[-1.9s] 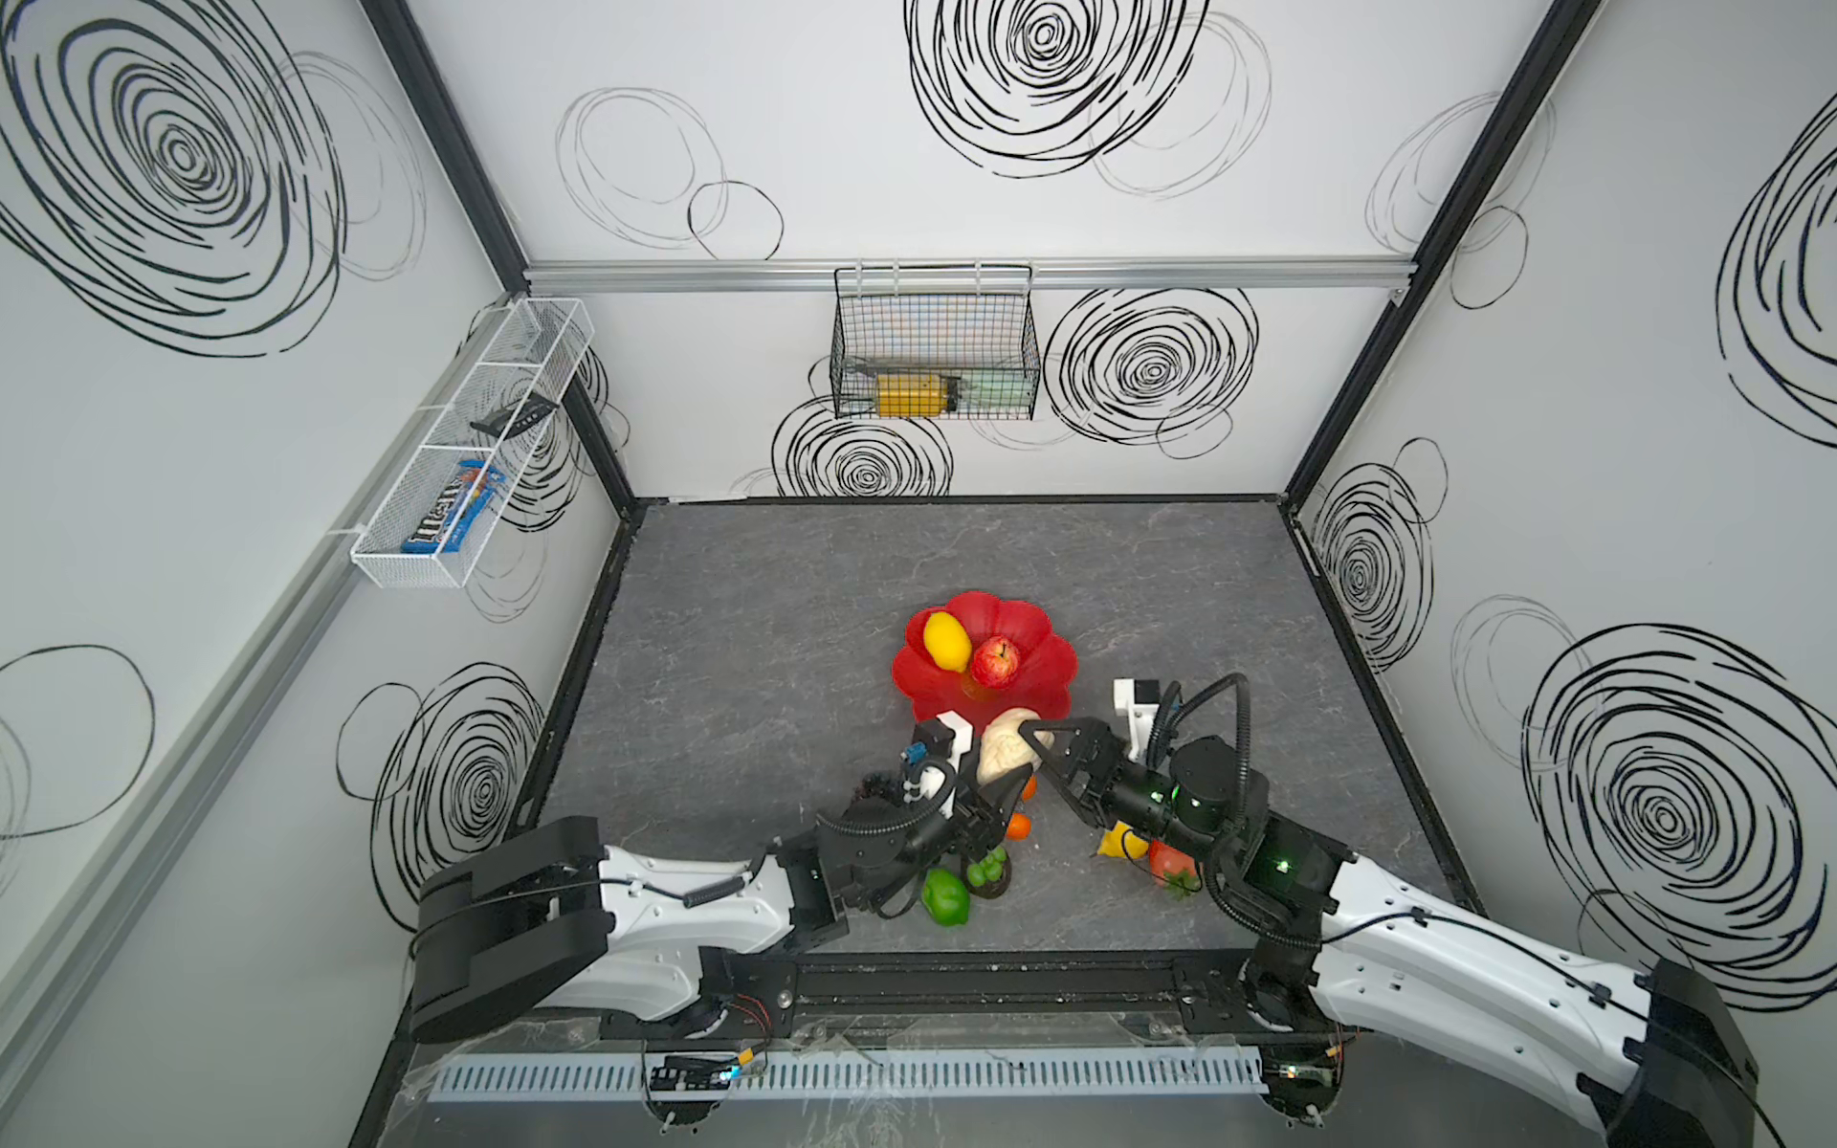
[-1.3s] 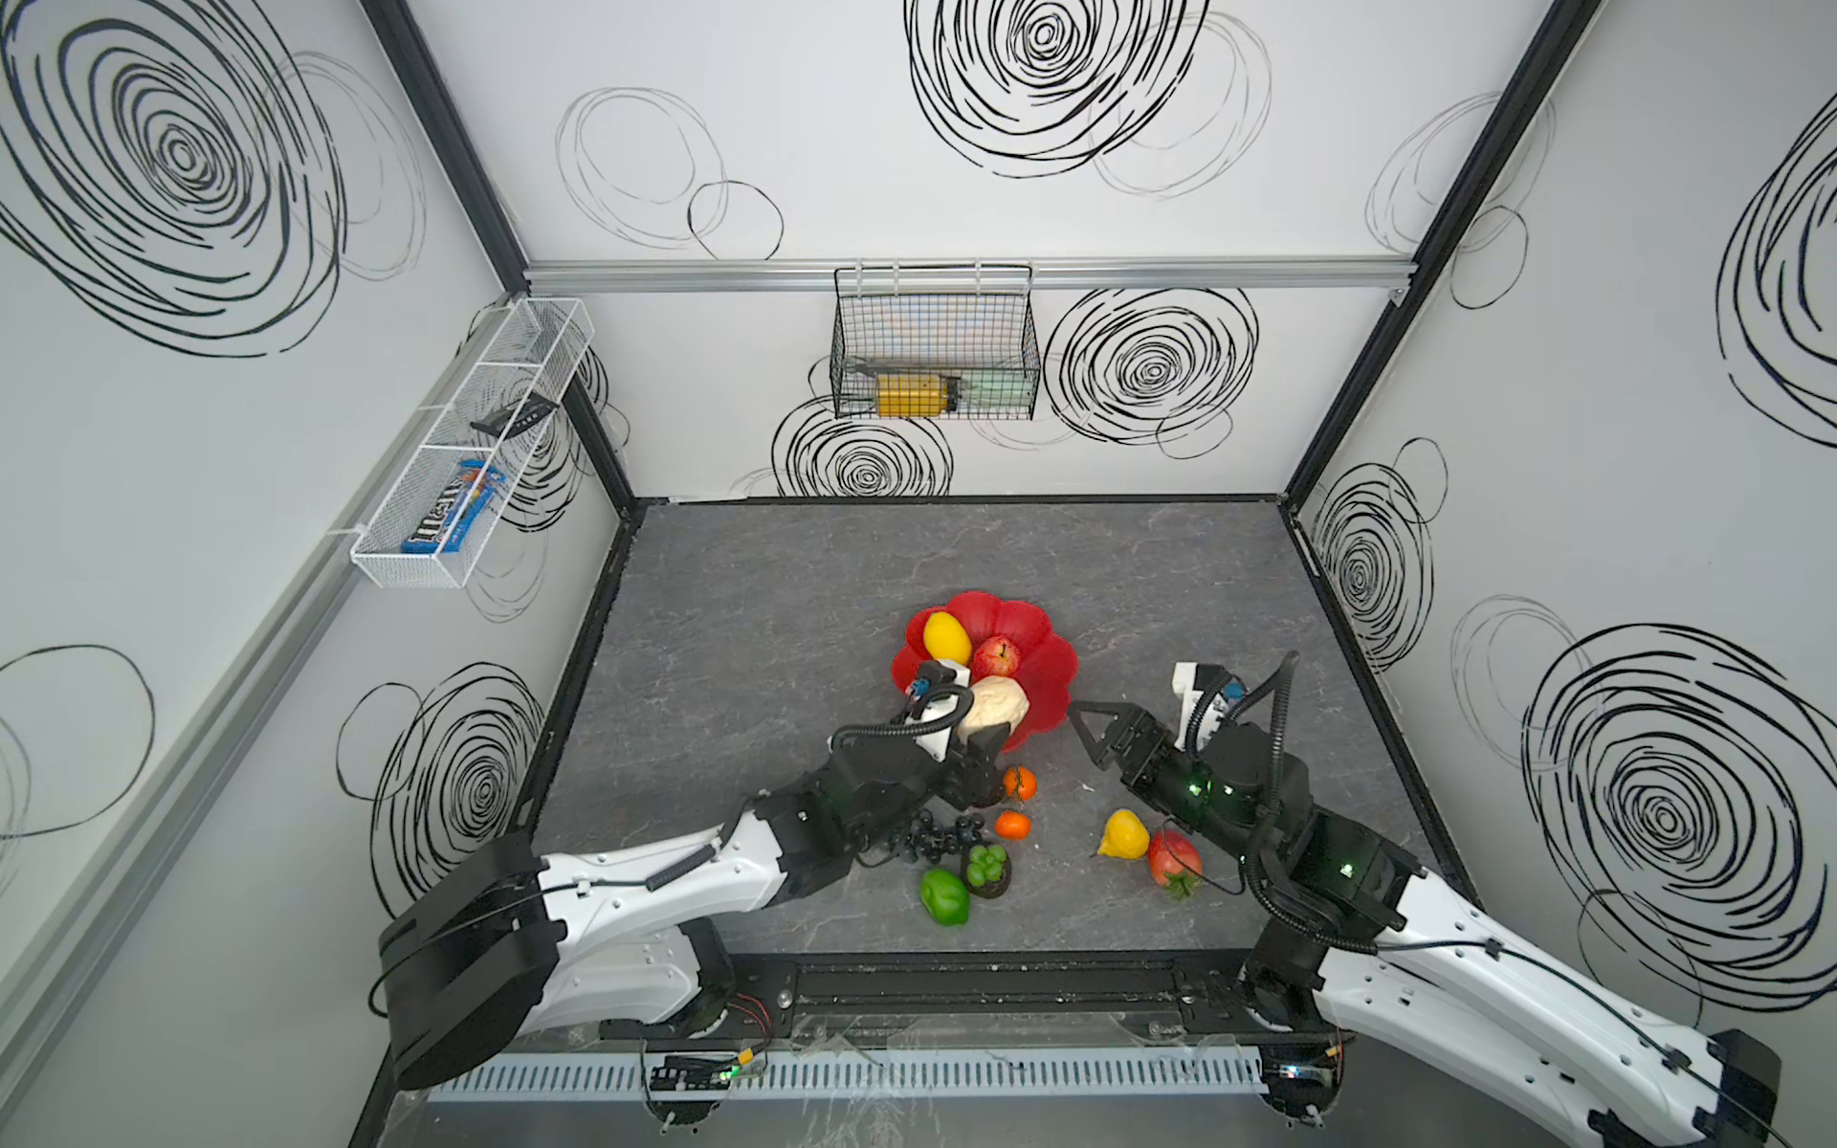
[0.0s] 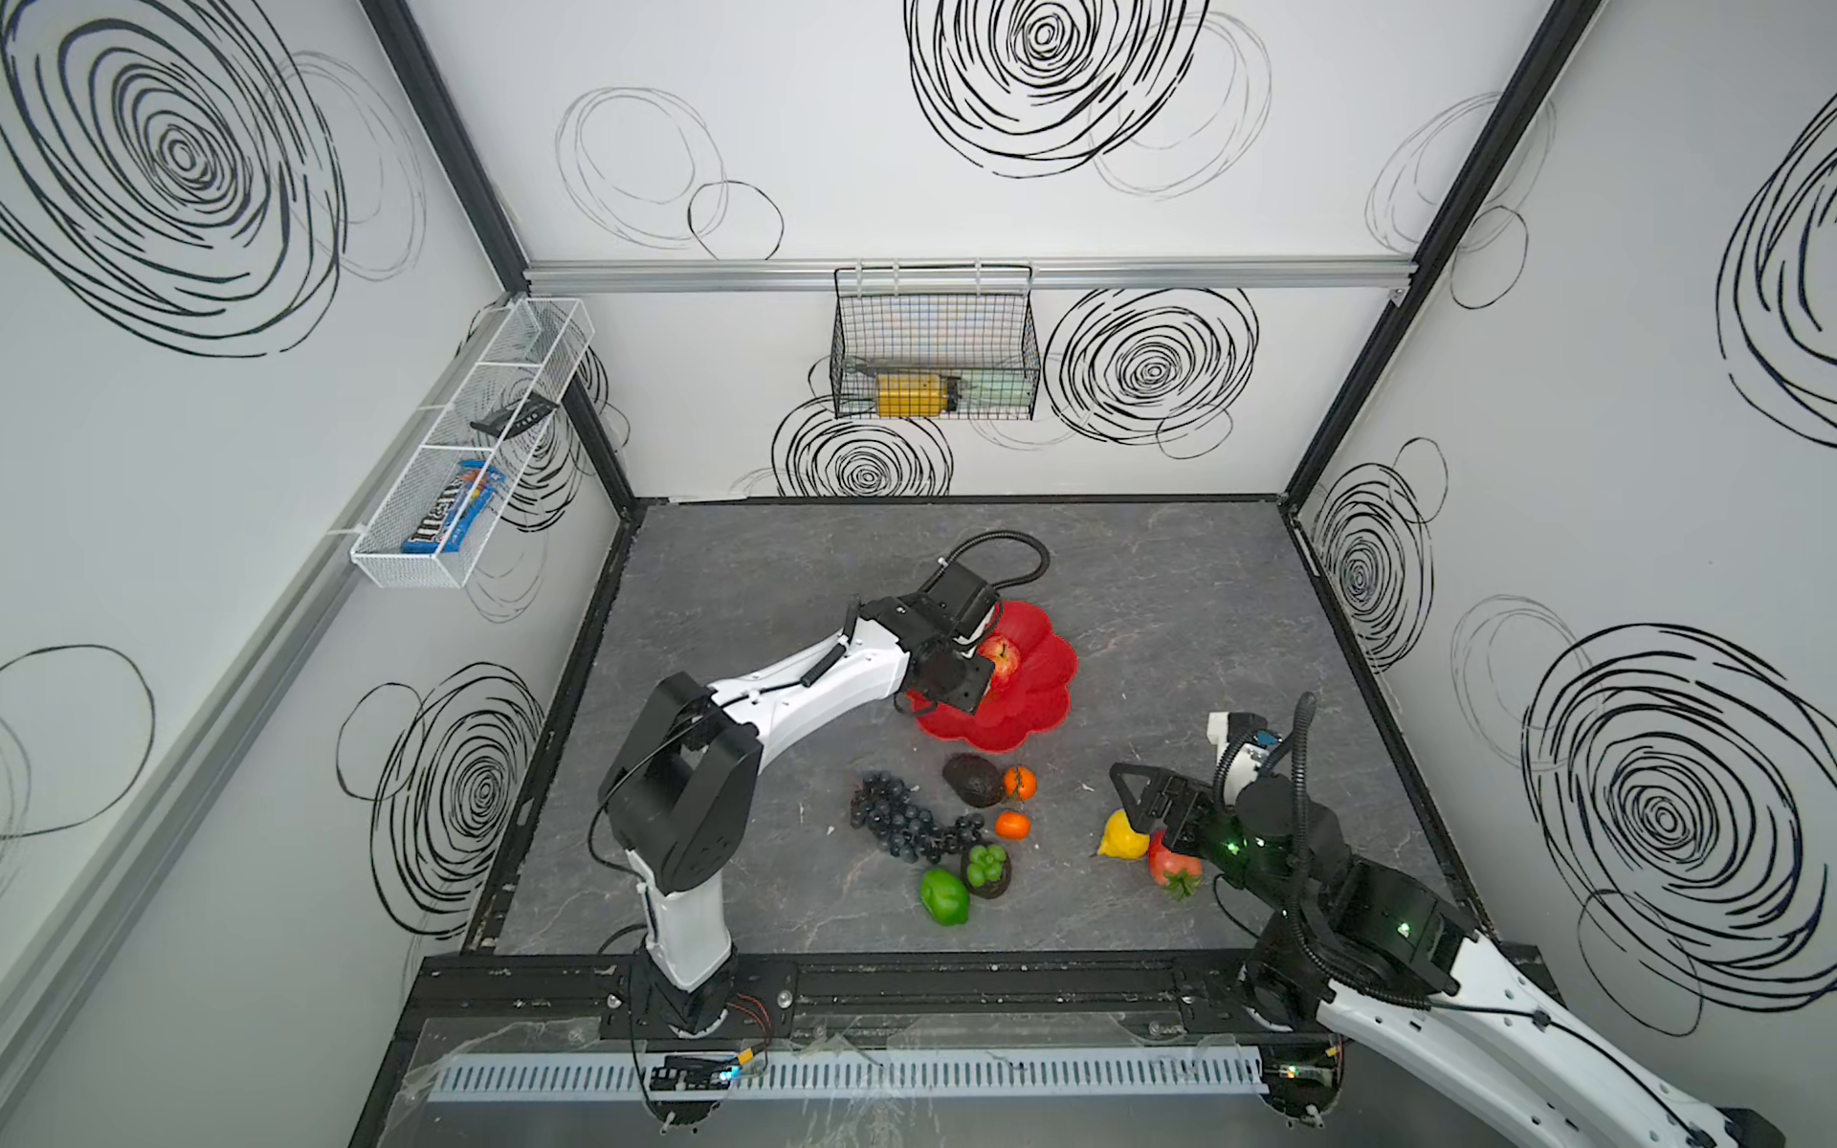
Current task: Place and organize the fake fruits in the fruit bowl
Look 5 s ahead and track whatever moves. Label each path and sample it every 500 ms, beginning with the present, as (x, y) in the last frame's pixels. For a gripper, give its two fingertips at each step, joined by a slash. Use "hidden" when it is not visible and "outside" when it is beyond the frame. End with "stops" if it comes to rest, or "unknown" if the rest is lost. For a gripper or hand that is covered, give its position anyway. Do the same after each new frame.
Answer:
left gripper: (959, 666)/(976, 703) (941, 668)/(959, 704) (929, 665)/(953, 696) (926, 663)/(954, 691) (920, 661)/(956, 685) (921, 651)/(957, 671) (919, 656)/(949, 671) (891, 690)/(916, 692) (867, 716)/(890, 709) stops
right gripper: (1114, 766)/(1137, 824) (1114, 768)/(1137, 826) (1117, 766)/(1137, 824) (1117, 766)/(1137, 824) (1115, 768)/(1136, 826) (1107, 775)/(1130, 831) (1102, 789)/(1122, 839) (1118, 809)/(1124, 852) (1143, 820)/(1135, 859) stops

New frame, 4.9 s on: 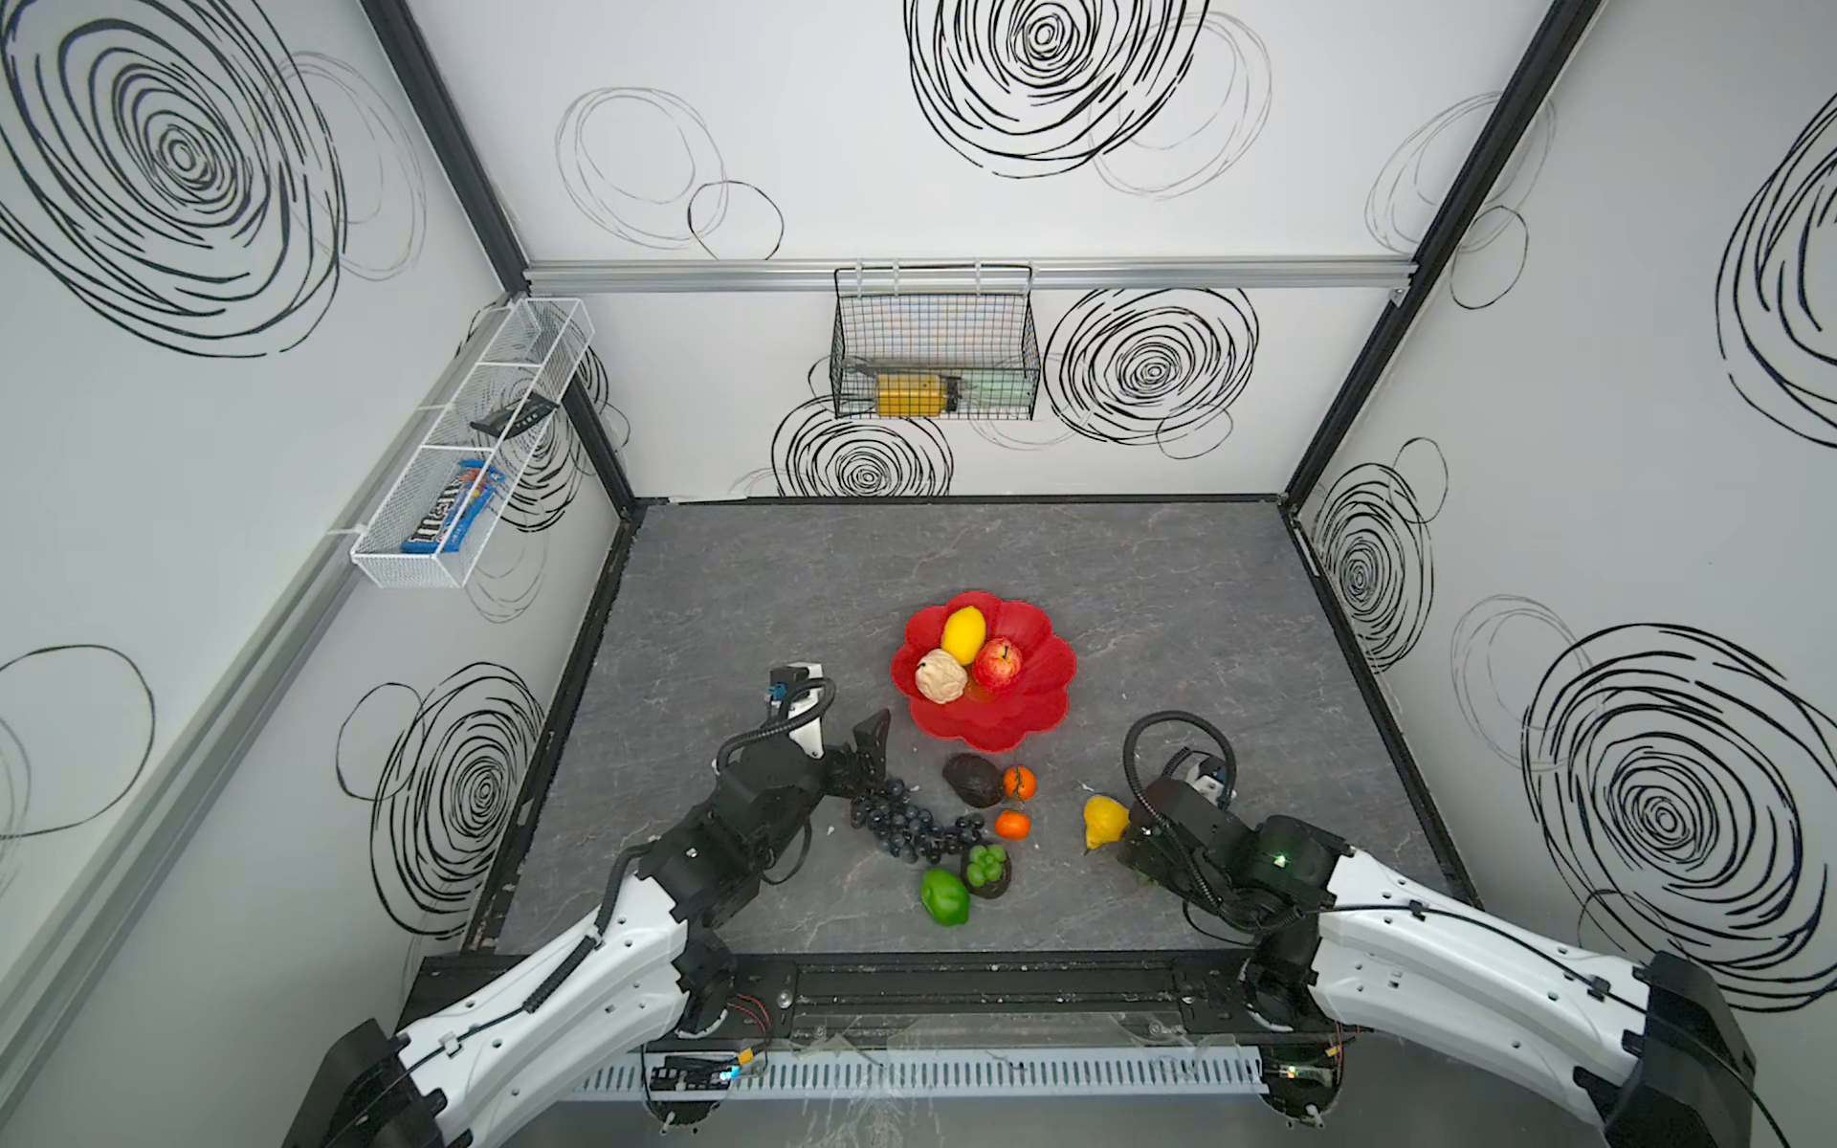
red strawberry: hidden hidden (1139, 775) (1091, 752) (1048, 756) (1018, 758) (990, 746) (966, 735) (962, 735) (969, 740) (982, 734)
left gripper: (864, 720)/(887, 712) (870, 726)/(896, 717) (907, 715)/(933, 715) (941, 706)/(973, 712) (981, 720)/(1011, 739) (1003, 730)/(1030, 756) (980, 720)/(1005, 739) (956, 710)/(977, 721) stops
right gripper: (1137, 824)/(1128, 861) (1139, 829)/(1131, 867) (1125, 766)/(1125, 801) (1074, 763)/(1091, 786) (1036, 771)/(1053, 786) (1008, 775)/(1026, 788) (1006, 766)/(1028, 791) (1009, 757)/(1027, 791) (1003, 755)/(1013, 788) (993, 755)/(1008, 782) (996, 744)/(1009, 764)

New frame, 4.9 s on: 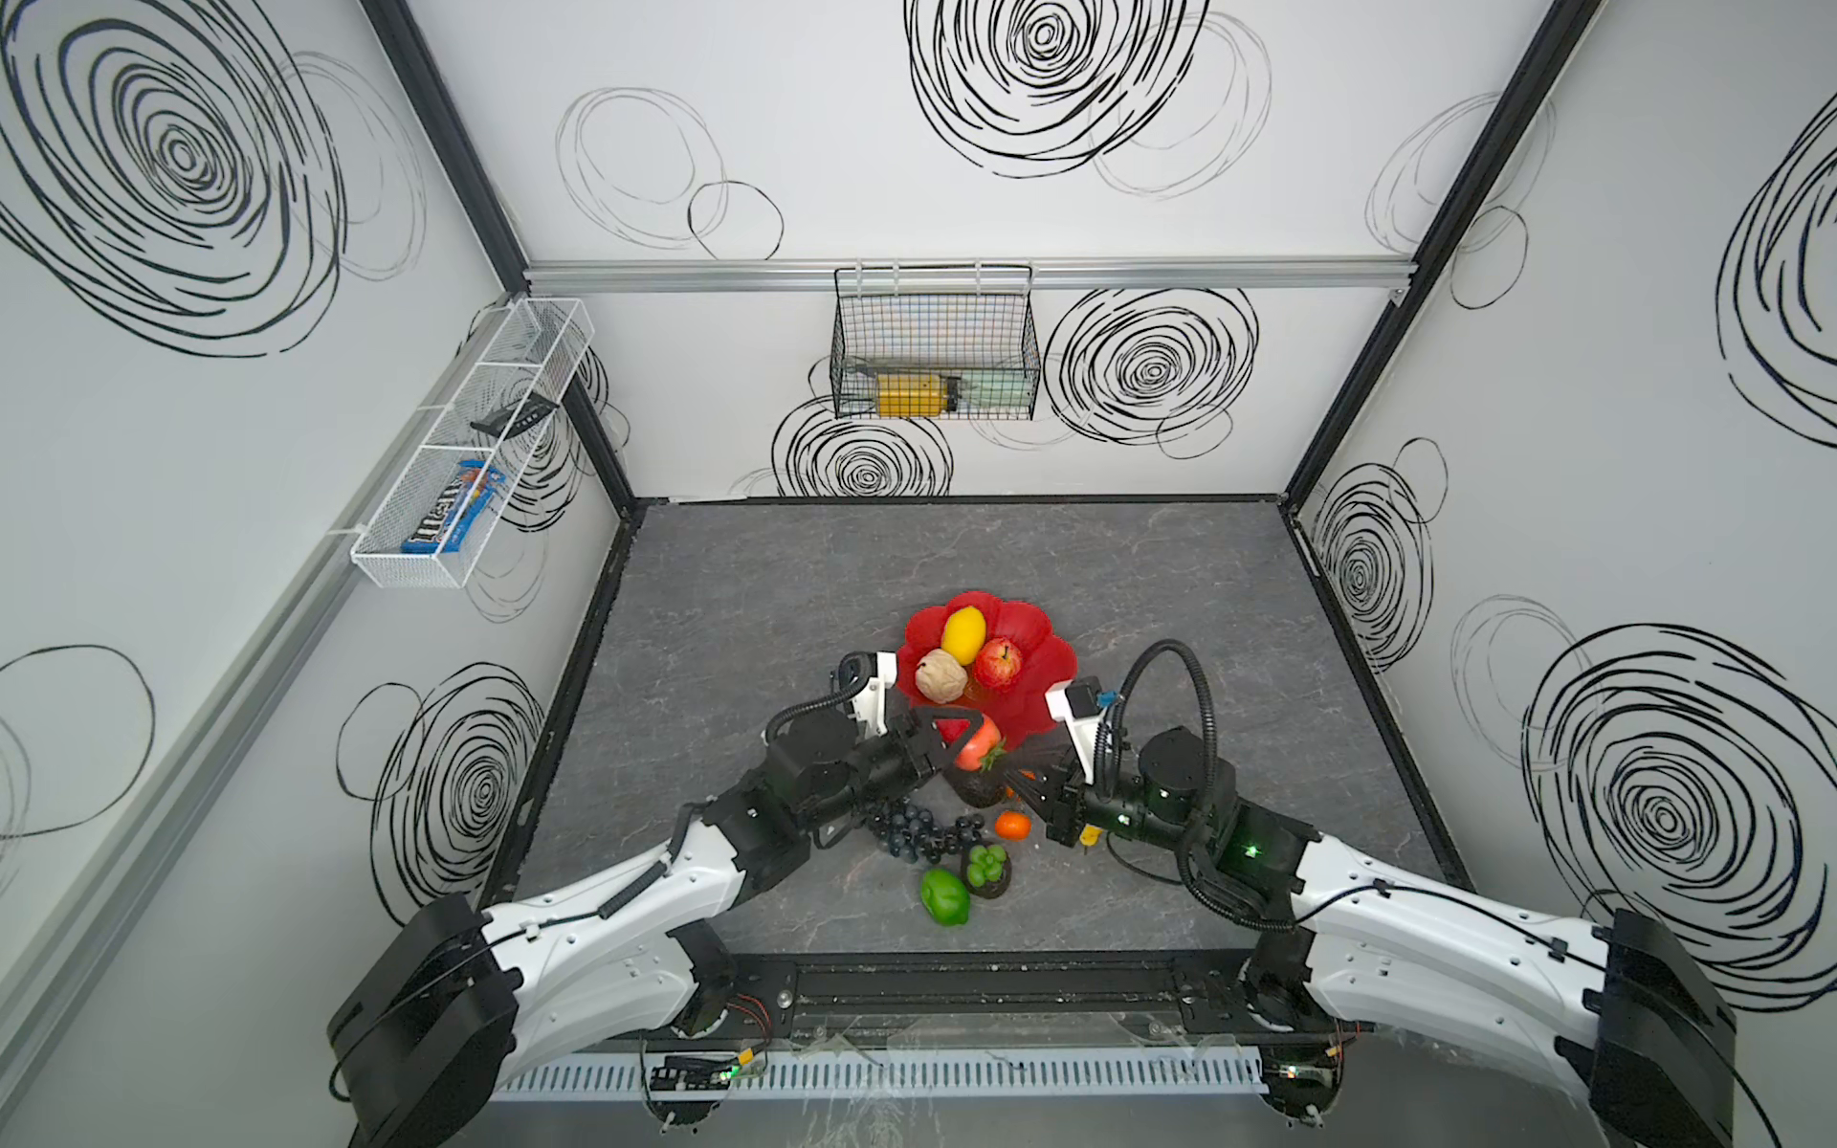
red strawberry: (973, 743) (1018, 695) (1048, 665) stops
left gripper: (961, 717)/(979, 726) (902, 696)/(920, 697) (854, 697)/(874, 692) (833, 722)/(856, 712) (831, 729)/(853, 718) (832, 729)/(853, 720) (832, 729)/(853, 720) (834, 731)/(855, 722) (846, 739)/(869, 730) (888, 768)/(911, 765) (912, 784)/(935, 782)
right gripper: (987, 755)/(1002, 775) (1029, 703)/(1039, 721) (1058, 665)/(1062, 683) (1065, 656)/(1060, 676) (1065, 654)/(1057, 673) (1064, 646)/(1058, 663) (1059, 639)/(1055, 657) (1059, 628)/(1057, 649) (1067, 647)/(1068, 673) (1059, 740)/(1071, 773) (1065, 794)/(1077, 831)

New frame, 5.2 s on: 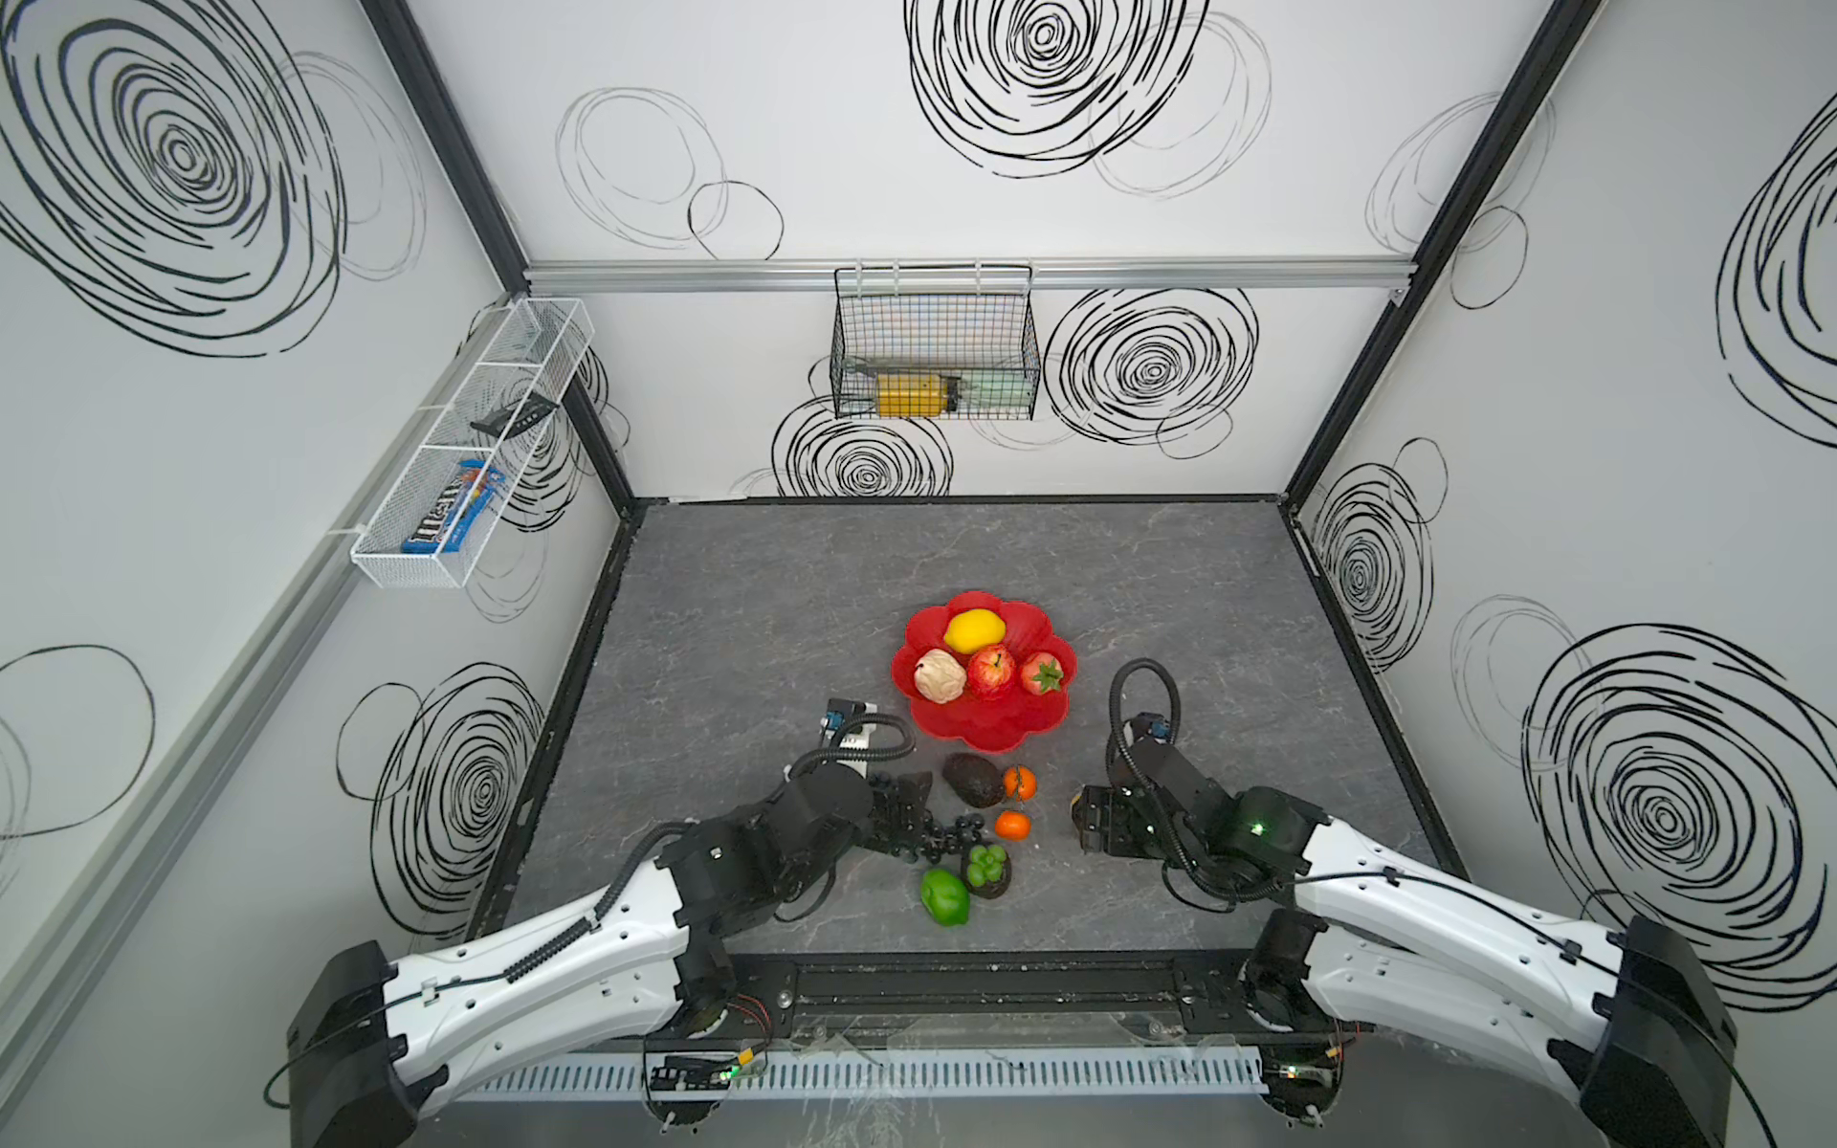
yellow pear: hidden hidden hidden (1062, 778) (1007, 798) (987, 798) (987, 812) (982, 809) (982, 798) (950, 761) (950, 743)
left gripper: (910, 781)/(933, 778) (910, 772)/(936, 766) (915, 774)/(941, 766) (920, 757)/(948, 757) (958, 761)/(982, 778) (973, 781)/(996, 801) (976, 795)/(1002, 815) (973, 792)/(996, 818) (973, 781)/(996, 801) (936, 743)/(961, 755) (936, 723)/(956, 732)
right gripper: (1079, 801)/(1085, 838) (1068, 798)/(1074, 835) (1073, 798)/(1076, 833) (1053, 782)/(1067, 812) (1004, 789)/(1005, 825) (990, 789)/(984, 824) (987, 798)/(984, 832) (982, 798)/(979, 829) (979, 801)/(973, 829) (970, 792)/(1010, 815) (953, 781)/(993, 812)

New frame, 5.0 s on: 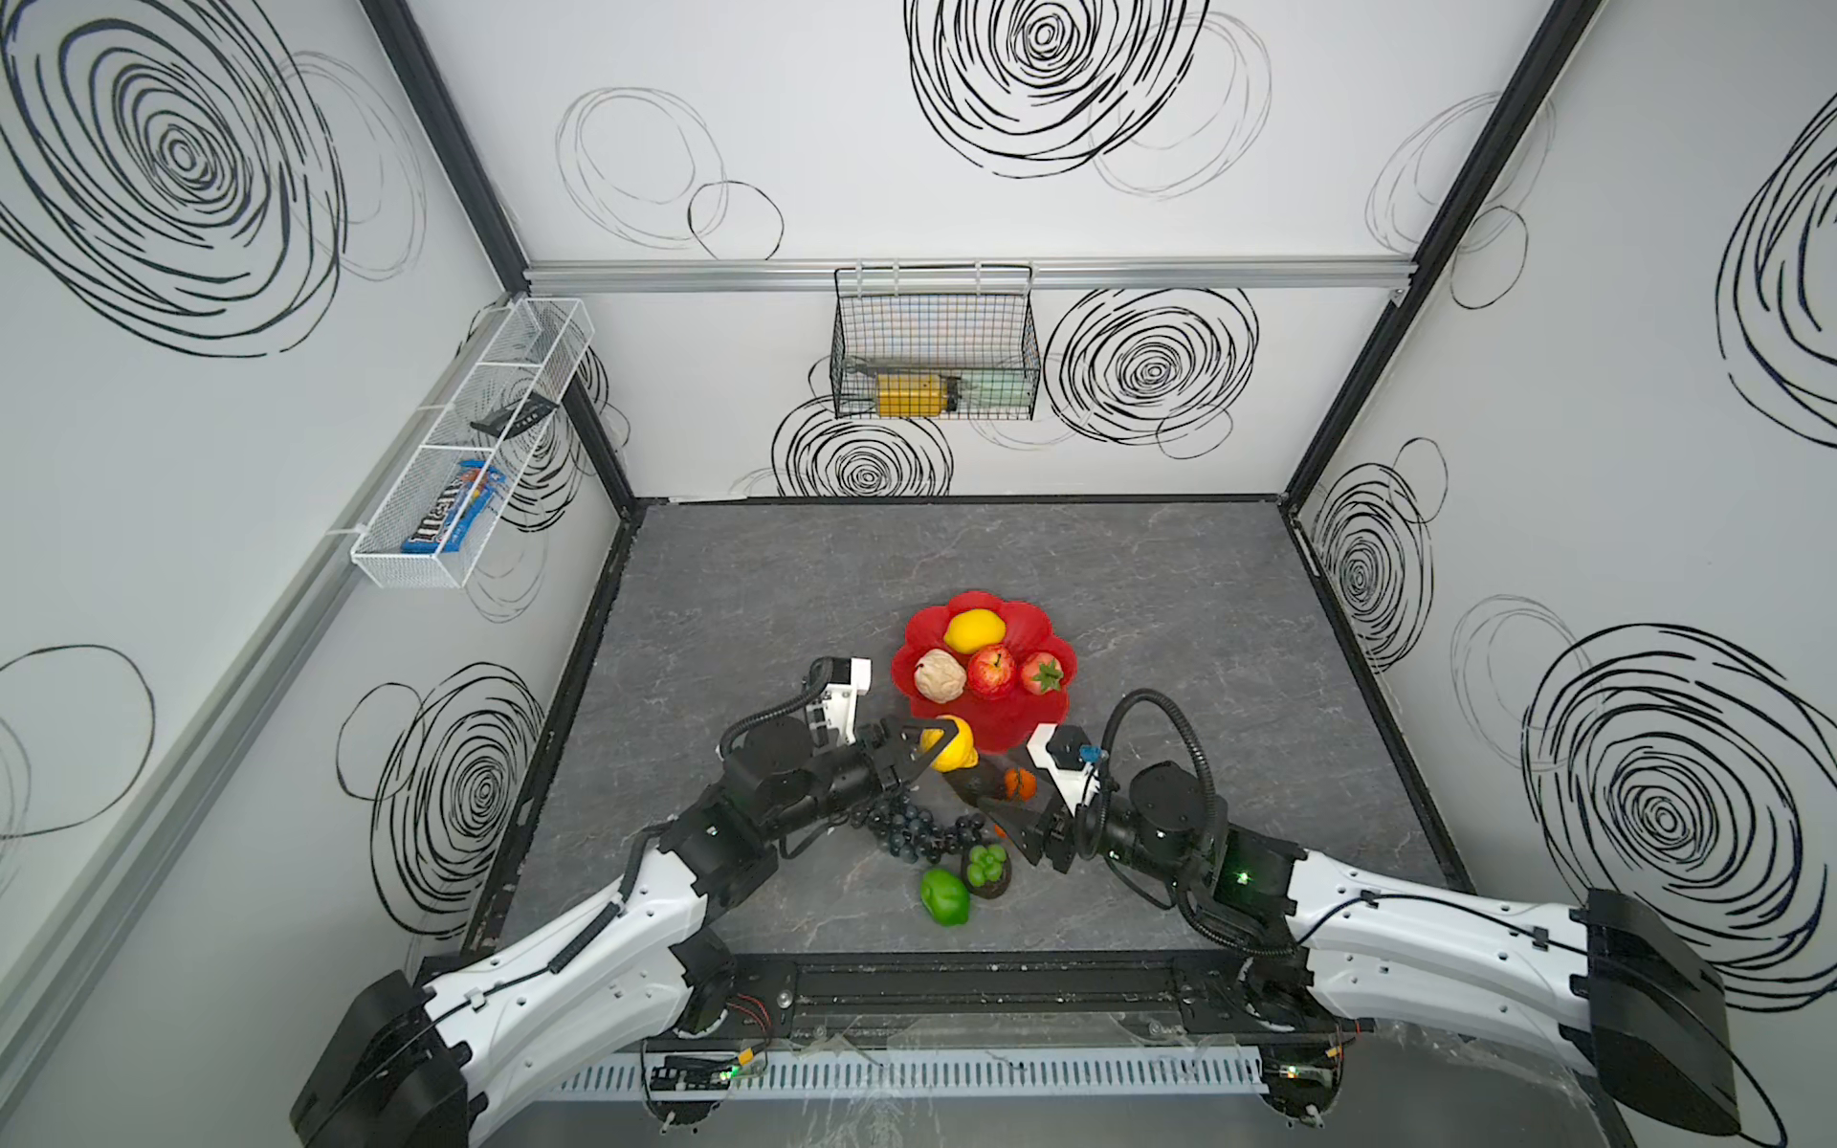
yellow pear: (950, 743) (956, 749) (956, 750) (957, 750) (959, 746) (989, 711) (1013, 671) (1025, 638) stops
left gripper: (936, 723)/(956, 732) (941, 729)/(961, 735) (941, 730)/(961, 736) (940, 731)/(961, 736) (936, 729)/(959, 732) (862, 715)/(885, 711) (832, 735)/(855, 725) stops
right gripper: (953, 781)/(993, 812) (956, 778)/(979, 798) (956, 778)/(976, 795) (960, 772)/(979, 790) (969, 759)/(987, 779) (1003, 713)/(1011, 742) (1023, 664)/(1029, 694) (1034, 627)/(1029, 653) (1034, 620)/(1033, 649) (1023, 619)/(1033, 649) (1015, 616)/(1031, 648)

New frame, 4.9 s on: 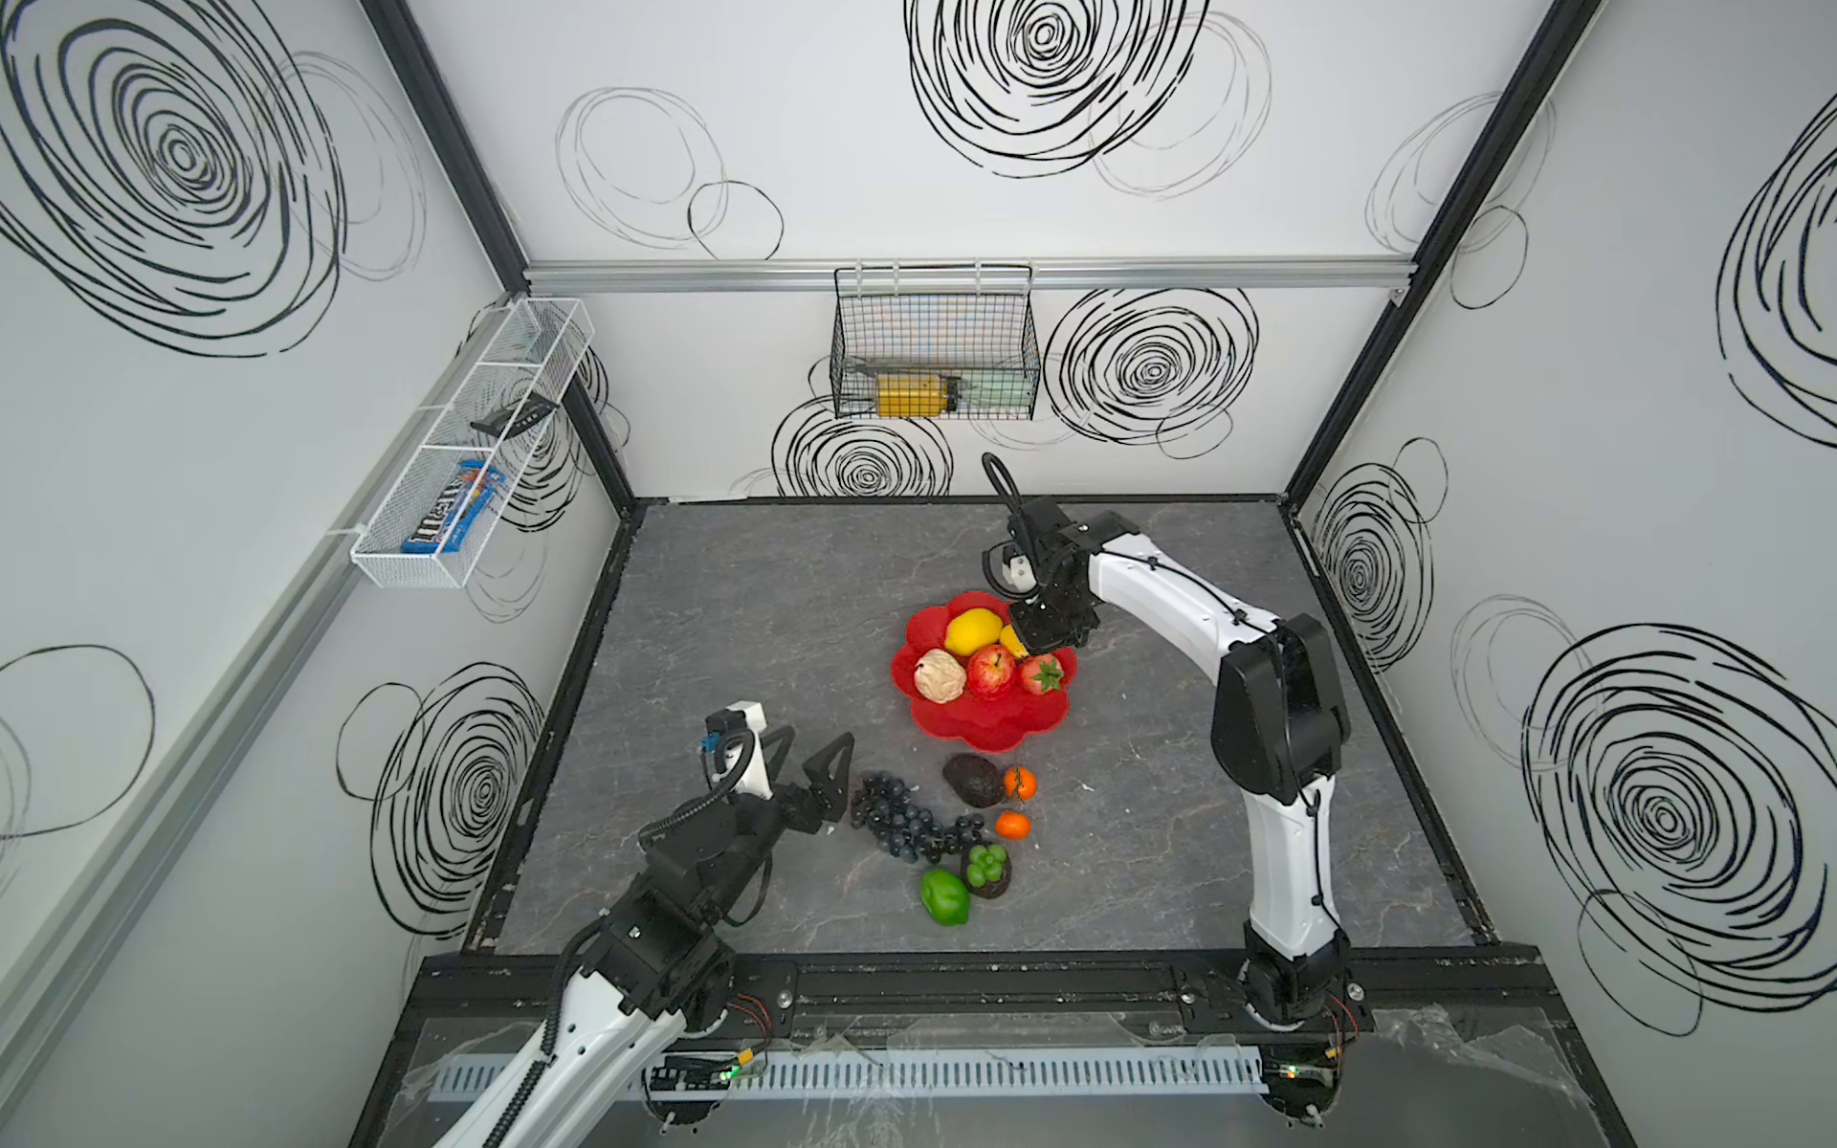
left gripper: (830, 746)/(853, 735) (835, 749)/(858, 738) (850, 755)/(873, 746) (874, 784)/(897, 781) (856, 769)/(880, 762) (824, 743)/(847, 734) (811, 735)/(831, 724) (814, 737)/(835, 728) (818, 740)/(841, 732) (821, 743)/(844, 732) (874, 754)/(901, 752)
right gripper: (1016, 617)/(1030, 649) (1010, 611)/(1033, 646) (1030, 692)/(1051, 735) (1032, 765)/(1061, 804) (1013, 795)/(1041, 829) (976, 781)/(1001, 821) (953, 765)/(976, 813) (946, 761)/(969, 805) (941, 761)/(961, 798) stops

